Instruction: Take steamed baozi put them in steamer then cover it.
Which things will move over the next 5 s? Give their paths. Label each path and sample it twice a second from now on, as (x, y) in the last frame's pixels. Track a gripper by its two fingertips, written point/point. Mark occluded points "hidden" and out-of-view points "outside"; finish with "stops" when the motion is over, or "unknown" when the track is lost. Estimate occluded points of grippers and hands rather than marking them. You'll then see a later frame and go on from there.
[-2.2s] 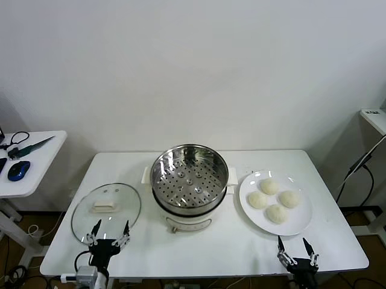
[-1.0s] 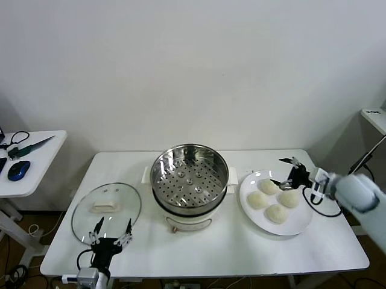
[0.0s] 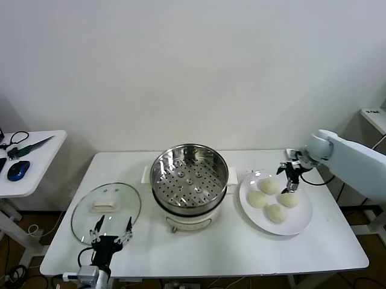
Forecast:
white baozi: (270, 186) (270, 186) (269, 186) (265, 171) (237, 158) (199, 155) (191, 161) (190, 165) stops
robot's right gripper: (277, 175)/(281, 194) (271, 176)/(274, 194) (270, 179)/(272, 195) (265, 162)/(269, 177) (213, 139)/(228, 152) (185, 155)/(204, 160) (182, 161)/(200, 164) (180, 160)/(201, 164) (226, 140)/(243, 156) (270, 172)/(277, 194) (263, 186)/(266, 206)

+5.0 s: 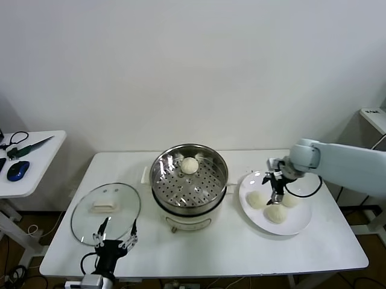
white baozi: (258, 199) (258, 199) (258, 188) (245, 181) (217, 180) (188, 179) (171, 180) stops
robot's right gripper: (262, 186)/(266, 206) (259, 190)/(261, 209) (259, 186)/(261, 201) (245, 144)/(247, 161) (195, 150)/(198, 169) (176, 167)/(179, 185) (170, 170)/(172, 191) (202, 157)/(208, 179) (276, 181)/(284, 204) (282, 197)/(287, 220) (278, 200)/(282, 222)

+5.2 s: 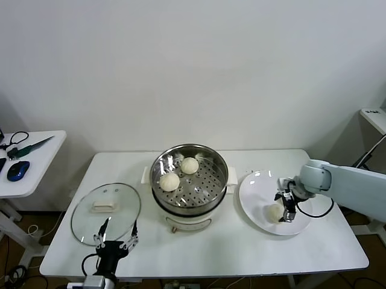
white baozi: (277, 213) (274, 202) (271, 192) (234, 177) (200, 178) (190, 196) stops
robot's right gripper: (277, 201)/(281, 222) (274, 203)/(277, 220) (268, 184)/(273, 200) (220, 150)/(236, 164) (183, 183)/(203, 187) (178, 196)/(199, 199) (188, 177)/(213, 183) (264, 155)/(280, 173) (294, 178)/(303, 198) (291, 188)/(298, 208) (289, 192)/(294, 208)

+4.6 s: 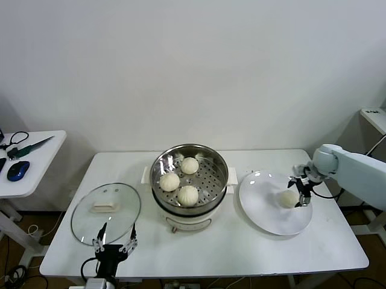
white baozi: (289, 199) (289, 198) (257, 182) (225, 165) (210, 163) (208, 170) (206, 176) stops
robot's left gripper: (107, 222)/(134, 223) (106, 222)/(133, 222) (108, 218)/(136, 219) (107, 217)/(134, 218) (105, 217)/(133, 218) (105, 217)/(133, 218) (104, 217)/(132, 218) (106, 216)/(134, 218) (104, 209)/(132, 211) (102, 202)/(130, 206) (84, 194)/(110, 202)
robot's right gripper: (290, 188)/(296, 208) (289, 192)/(293, 207) (274, 161)/(278, 177) (221, 146)/(226, 163) (206, 164)/(211, 182) (206, 169)/(211, 186) (205, 165)/(211, 186) (210, 139)/(210, 161) (246, 115)/(232, 132) (271, 134)/(252, 144) (310, 206)/(287, 208)

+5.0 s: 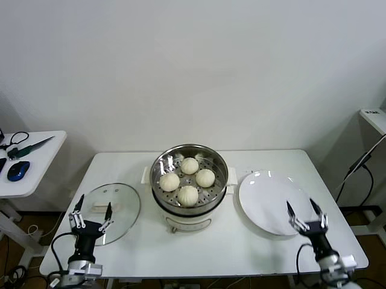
glass lid with white handle: (106, 214) (106, 214) (106, 213) (106, 213) (106, 212) (105, 211) (110, 193) (116, 174) (140, 166) (180, 170) (195, 172)
robot's left gripper: (84, 194)/(110, 202) (91, 202)/(102, 214) (94, 198)/(100, 209) (96, 193)/(101, 204) (101, 197)/(102, 201) (101, 198)/(101, 199) (95, 183)/(96, 184) (98, 153)/(99, 154) (132, 148)/(133, 149) (173, 151)/(173, 153) (190, 154)/(190, 155)
robot's right gripper: (310, 206)/(287, 208) (316, 237)/(291, 236) (316, 246)/(290, 244) (314, 249)/(289, 247) (310, 248)/(285, 247) (307, 247)/(282, 246) (307, 247)/(282, 245) (307, 247)/(282, 245) (305, 243)/(280, 242) (310, 239)/(284, 238) (313, 239)/(287, 238)

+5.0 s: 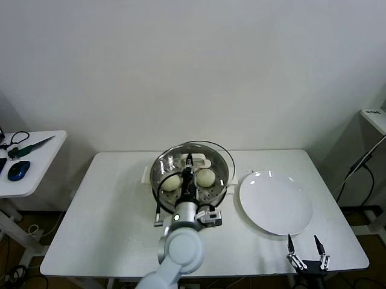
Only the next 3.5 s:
robot's left gripper: (190, 154)/(190, 155) (190, 157)/(191, 158) (188, 157)/(188, 159) (185, 159)/(186, 160) (184, 158)/(185, 164) (179, 153)/(187, 170) (127, 158)/(152, 170) (108, 196)/(135, 199)
robot's right gripper: (313, 239)/(287, 238) (315, 239)/(289, 237) (314, 241)/(288, 239) (312, 240)/(286, 238) (310, 239)/(284, 238) (308, 238)/(283, 236) (306, 233)/(281, 232) (300, 231)/(275, 231)

